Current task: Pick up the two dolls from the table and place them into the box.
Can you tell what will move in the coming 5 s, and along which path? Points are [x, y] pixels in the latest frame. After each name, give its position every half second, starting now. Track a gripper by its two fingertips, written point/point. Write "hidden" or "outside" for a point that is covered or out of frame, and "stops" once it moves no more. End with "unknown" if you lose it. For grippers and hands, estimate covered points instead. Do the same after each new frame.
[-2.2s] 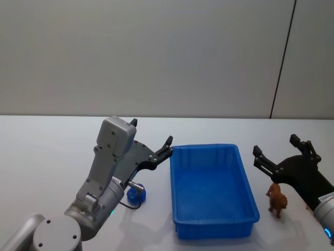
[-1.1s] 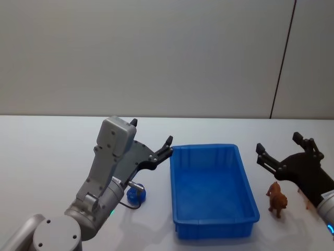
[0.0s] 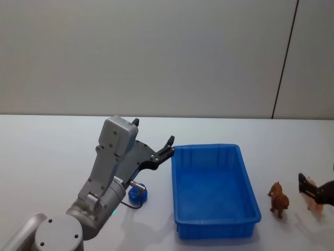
pink toy pig: [311, 196] [311, 196] [311, 196] [311, 196] [309, 193] [302, 176] [285, 158] [254, 158] [225, 176] [216, 213] [214, 214]
robot's right gripper: [297, 177]/[330, 167] [301, 191]/[333, 182] [300, 196]/[331, 189] [298, 202]/[327, 196] [300, 200]/[317, 197] [298, 185]/[309, 183] [283, 154]/[294, 150] [249, 148]/[259, 143] [225, 162]/[238, 154] [221, 162]/[246, 148] [247, 164]/[275, 151]

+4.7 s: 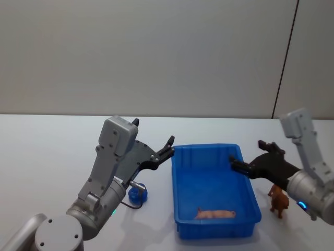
brown toy lion: [277, 199] [277, 199] [277, 199] [277, 199] [277, 199] [276, 194] [267, 173] [256, 150] [225, 191] [204, 194] [201, 191]
robot's right gripper: [229, 160]/[256, 146] [254, 171]/[283, 159] [264, 193]/[292, 180] [267, 206]/[295, 194] [270, 205]/[290, 197] [270, 194]/[281, 190] [271, 174]/[282, 170] [254, 149]/[265, 144] [229, 158]/[245, 149] [225, 165]/[251, 150] [246, 168]/[273, 152]

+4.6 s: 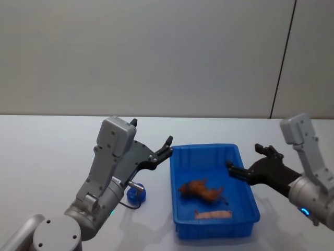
round blue toy: [136, 195] [136, 195] [136, 195] [136, 195] [136, 195] [136, 195] [137, 194] [137, 194] [140, 185] [146, 162] [174, 139]
robot's left gripper: [135, 121]/[168, 137] [135, 121]/[168, 138] [132, 128]/[164, 145] [123, 151]/[153, 168] [117, 166]/[144, 182] [120, 174]/[144, 190] [125, 180]/[147, 197] [130, 185]/[144, 199] [131, 186]/[141, 195] [137, 162]/[145, 171] [172, 131]/[179, 138]
robot's right gripper: [228, 165]/[255, 149] [249, 168]/[276, 153] [256, 170]/[283, 154] [258, 170]/[285, 155] stops

